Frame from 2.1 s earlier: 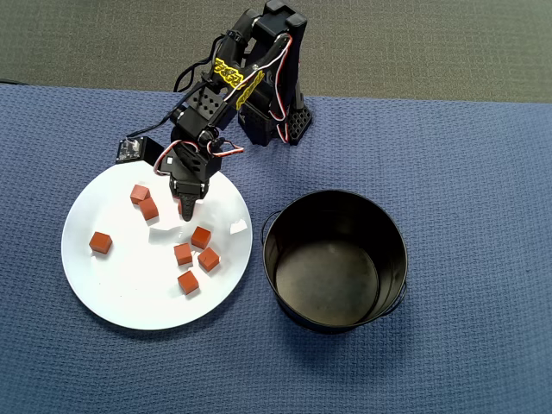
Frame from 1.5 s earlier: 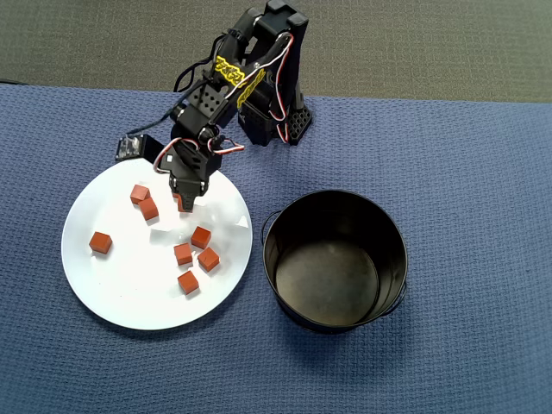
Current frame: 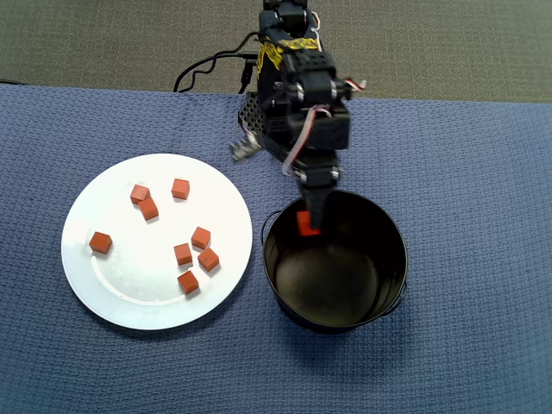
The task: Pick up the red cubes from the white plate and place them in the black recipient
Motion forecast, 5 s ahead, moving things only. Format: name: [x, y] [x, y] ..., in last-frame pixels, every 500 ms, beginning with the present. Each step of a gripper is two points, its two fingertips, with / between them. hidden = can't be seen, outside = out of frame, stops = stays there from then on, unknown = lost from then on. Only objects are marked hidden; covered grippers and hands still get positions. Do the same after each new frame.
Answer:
red cube: [308, 223] [344, 264] stops
red cube: [180, 189] [180, 189] [180, 189] [180, 189] [181, 189] [190, 190] [214, 193] [284, 223] [331, 277] [339, 289] [339, 289]
gripper: [312, 219]/[313, 222] [284, 209]/[293, 230] [217, 181]/[215, 193] [193, 178]/[188, 189] [188, 183]/[184, 195] [183, 185]/[182, 188] [210, 186]/[209, 189] [294, 224]/[295, 227] [300, 235]/[305, 258] [213, 222]/[213, 239] [201, 210]/[207, 229]

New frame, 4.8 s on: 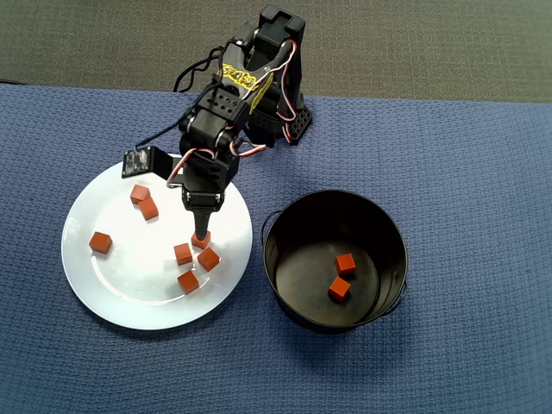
red cube: [345, 264] [345, 264] [345, 264] [345, 264] [345, 264] [345, 264] [345, 264] [346, 265] [351, 270] [355, 275] [357, 277]
red cube: [201, 237] [201, 237] [201, 237] [201, 237] [200, 238] [196, 234] [223, 225] [288, 220] [287, 242] [286, 265] [285, 273]
gripper: [202, 213]/[202, 230] [195, 212]/[210, 227] [199, 220]/[218, 231] [196, 233]/[213, 242] [191, 236]/[202, 242] [190, 236]/[193, 237] [211, 224]/[214, 226] [304, 220]/[308, 222] [254, 225]/[266, 242] [184, 227]/[189, 243] [174, 242]/[184, 257]

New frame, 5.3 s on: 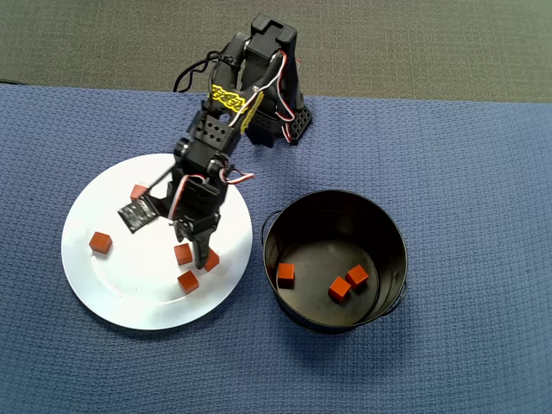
red cube: [339, 289] [339, 289] [339, 289] [339, 289] [341, 291] [347, 297] [350, 301] stops
red cube: [209, 259] [208, 259] [206, 257] [208, 244] [256, 241] [342, 268] stops
red cube: [183, 254] [184, 254] [184, 254] [184, 254] [184, 254] [184, 254] [184, 254] [184, 254] [184, 254] [183, 255] [191, 242]
gripper: [182, 248]/[192, 263] [200, 246]/[211, 261] [201, 249]/[208, 258] [200, 251]/[201, 254] [242, 218]/[244, 220] [280, 221]/[307, 240] [182, 226]/[189, 244] [176, 238]/[180, 254] [177, 245]/[179, 258] [182, 250]/[184, 257] [177, 241]/[177, 244]

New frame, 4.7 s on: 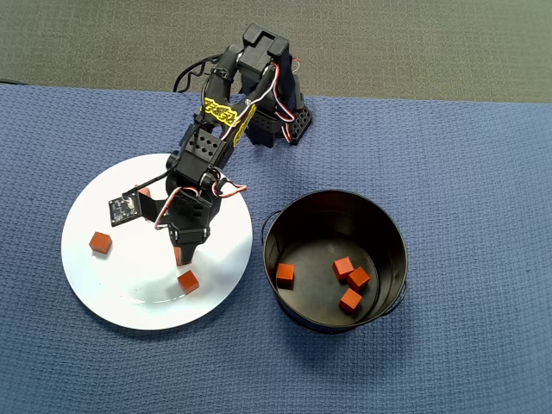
red cube: [358, 279] [358, 279] [358, 279] [359, 279] [360, 279] [361, 279] [361, 279] [361, 279] [361, 279] [365, 278] [369, 277]
red cube: [342, 268] [342, 268] [343, 267] [350, 263] [356, 259] [361, 256] stops
red cube: [183, 255] [196, 234] [325, 257] [324, 265] [323, 274] [322, 280] [322, 280] [322, 280] [322, 280] [309, 294] [299, 305]
red cube: [188, 282] [188, 282] [188, 282] [188, 282] [188, 282] [188, 282] [188, 282] [186, 278] [182, 267] [275, 267] [349, 267]
gripper: [181, 252]/[181, 255] [196, 230]/[196, 233] [322, 231]/[335, 245] [205, 235]/[210, 259] [180, 259]/[183, 275] [177, 270]/[180, 287] [181, 276]/[187, 291] [189, 280]/[195, 291] [185, 271]/[185, 274] [282, 244]/[286, 250] [236, 237]/[249, 259]

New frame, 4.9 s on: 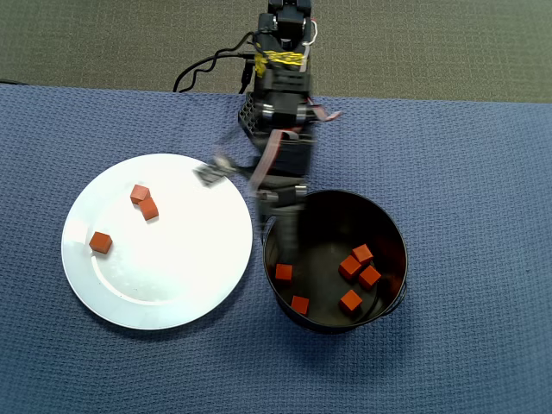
red cube: [101, 242] [101, 242] [101, 242] [101, 242] [101, 242] [101, 242] [103, 239] [106, 233] [169, 236] [268, 249] [335, 273]
gripper: [267, 242]/[283, 263] [152, 210]/[148, 228] [140, 217]/[131, 231] [127, 226]/[116, 240] [118, 229]/[107, 243] [110, 233]/[99, 247] [106, 232]/[100, 239] [106, 232]/[104, 234] [133, 215]/[131, 217] [285, 240]/[285, 242] [250, 225]/[248, 246]

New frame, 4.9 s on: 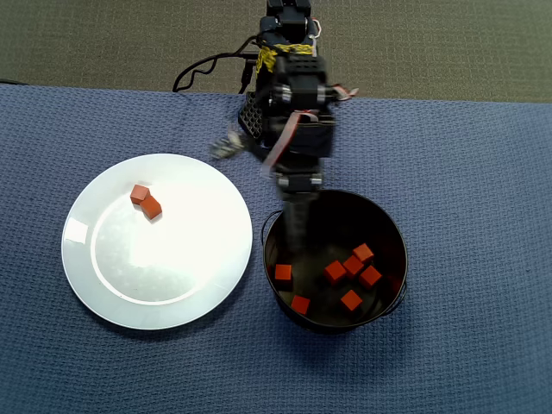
red cube: [283, 273] [283, 273] [283, 273] [283, 273] [283, 273] [283, 273] [283, 273] [283, 273] [287, 270] [294, 264] [294, 264]
red cube: [151, 207] [151, 207] [151, 207] [151, 208] [149, 210] [148, 211] [144, 203] [195, 217] [312, 265] [367, 293] [367, 293]
gripper: [285, 228]/[289, 252] [153, 202]/[144, 209] [163, 201]/[157, 206] [162, 205]/[153, 213] [155, 206]/[145, 215] [154, 209]/[146, 218] [152, 209]/[149, 211] [179, 216]/[176, 217] [297, 231]/[294, 247] [174, 193]/[167, 199] [154, 185]/[143, 199]

